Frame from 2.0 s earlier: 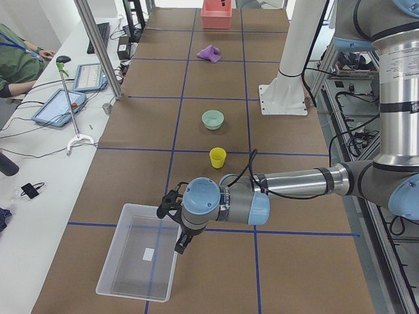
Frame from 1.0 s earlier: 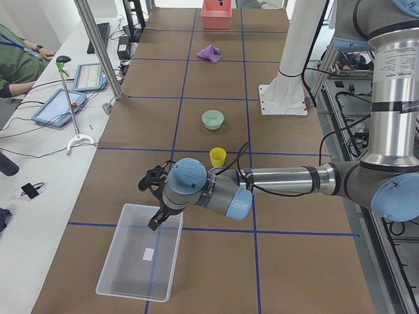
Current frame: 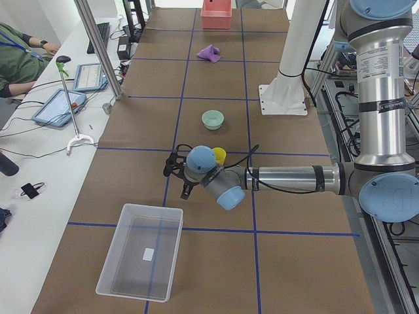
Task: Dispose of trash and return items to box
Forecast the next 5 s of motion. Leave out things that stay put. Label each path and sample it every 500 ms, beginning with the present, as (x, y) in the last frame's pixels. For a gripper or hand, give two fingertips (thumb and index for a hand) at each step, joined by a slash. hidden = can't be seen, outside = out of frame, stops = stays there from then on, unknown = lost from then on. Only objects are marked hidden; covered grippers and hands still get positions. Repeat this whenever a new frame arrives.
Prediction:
yellow cup: (218, 158) (218, 158) (218, 158) (216, 158) (207, 159) (190, 170) (159, 200) (157, 211) (154, 223) (152, 231) (150, 230)
hand (with wristwatch) on the right: (54, 54)/(60, 51) (51, 58)/(56, 58) (38, 66)/(42, 69) (17, 76)/(21, 81) (19, 71)/(21, 77) (19, 68)/(21, 74) stops
hand on the left: outside outside outside (35, 75)/(39, 77) (29, 69)/(35, 72) (25, 66)/(32, 69) stops
robot's left gripper: (185, 193)/(192, 174) (203, 177)/(208, 160) (210, 172)/(215, 157) (214, 166)/(217, 159) (212, 162)/(212, 161) (191, 177)/(191, 176) (153, 206)/(153, 206) (130, 238)/(131, 237) (144, 238)/(144, 238) (146, 235)/(149, 229) (132, 227)/(144, 207)

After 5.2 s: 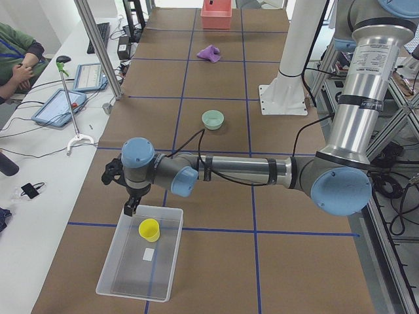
pale green bowl: (213, 120) hidden hidden (213, 120) (209, 116) (206, 112) (196, 116) (173, 147) (161, 196) (148, 245) (142, 271)
hand (with wristwatch) on the right: (18, 67)/(18, 73) (18, 67)/(18, 73) (18, 67)/(18, 73) (18, 67)/(18, 73) (18, 67)/(18, 73) (18, 67)/(18, 73) (18, 67)/(18, 73) (18, 67)/(19, 73) (19, 68)/(21, 74) (20, 68)/(23, 75) (22, 70)/(25, 78)
robot's left gripper: (134, 212)/(145, 191) (168, 160)/(174, 141) (199, 132)/(202, 118) (207, 129)/(209, 117) (211, 128)/(212, 121) (212, 121)/(212, 120) (196, 121)/(196, 121) (166, 159)/(166, 159) (133, 221)/(133, 221) (131, 276)/(131, 275) (134, 280)/(134, 279)

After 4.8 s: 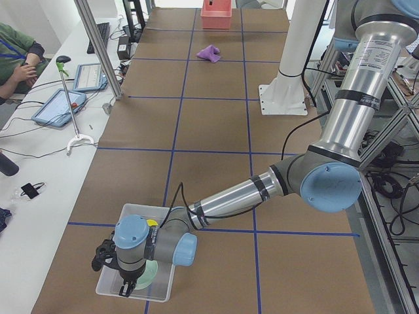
purple cloth: (209, 54) (209, 54) (209, 54) (209, 54) (209, 54) (209, 54) (209, 53) (208, 52) (207, 50) (208, 40) (210, 23)
hand (with wristwatch) on the right: (21, 69)/(24, 76) (22, 72)/(26, 80) (24, 76)/(28, 84) (25, 78)/(30, 86) stops
robot's left gripper: (133, 286)/(133, 285) (137, 271)/(137, 271) (132, 268)/(138, 256) (130, 235)/(140, 212) (174, 205)/(180, 181) (184, 203)/(191, 180) (184, 203)/(190, 180) (182, 203)/(189, 181) (179, 208)/(186, 185) (191, 223)/(196, 198) (207, 230)/(210, 206)
robot's right gripper: (211, 7)/(209, 2) (210, 7)/(209, 2) (210, 7)/(209, 2) (210, 7)/(209, 3) (206, 12)/(206, 7) (201, 31)/(203, 25) (205, 48)/(207, 41) (211, 51)/(211, 48) (211, 48)/(211, 47) (207, 30)/(207, 30) (208, 6)/(208, 6)

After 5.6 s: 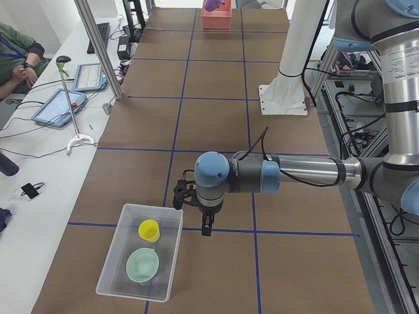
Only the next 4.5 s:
purple cloth: (213, 3) (217, 7) (218, 10) (219, 12) stops
robot's right gripper: outside (219, 0)/(219, 0) (219, 3)/(218, 3) (212, 2)/outside (211, 1)/outside (217, 0)/outside stops

